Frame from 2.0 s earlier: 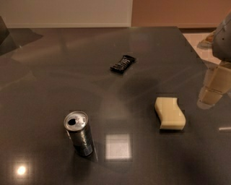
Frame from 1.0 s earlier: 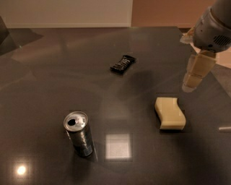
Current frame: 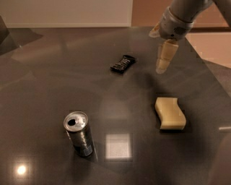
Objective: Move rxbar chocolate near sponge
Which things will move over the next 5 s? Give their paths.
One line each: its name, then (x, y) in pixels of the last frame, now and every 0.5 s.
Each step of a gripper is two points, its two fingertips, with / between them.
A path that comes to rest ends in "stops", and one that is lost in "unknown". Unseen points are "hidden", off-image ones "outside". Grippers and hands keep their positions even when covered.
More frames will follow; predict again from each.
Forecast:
robot gripper: (150, 35)/(160, 72) (139, 36)/(151, 69) (128, 39)/(142, 69) (122, 42)/(140, 71) (117, 48)/(140, 75) (113, 55)/(141, 79) (109, 58)/(141, 78) (106, 56)/(142, 73) (105, 56)/(142, 71) (108, 59)/(140, 72) (112, 61)/(135, 71)

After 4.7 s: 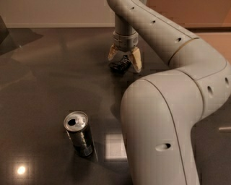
black rxbar chocolate bar: (123, 64) (123, 64) (124, 64) (128, 61) (136, 60) (143, 60) (149, 63) (150, 66) (148, 67) (149, 75) (152, 85)
robot gripper: (109, 60)/(139, 72) (113, 62)/(133, 70) (117, 64)/(128, 69) (124, 60)/(131, 66) (133, 58)/(136, 64) (141, 57)/(144, 63) (147, 60)/(149, 66) (147, 62)/(150, 69) (147, 63)/(149, 69) (148, 70)/(151, 77) (149, 80)/(153, 87)

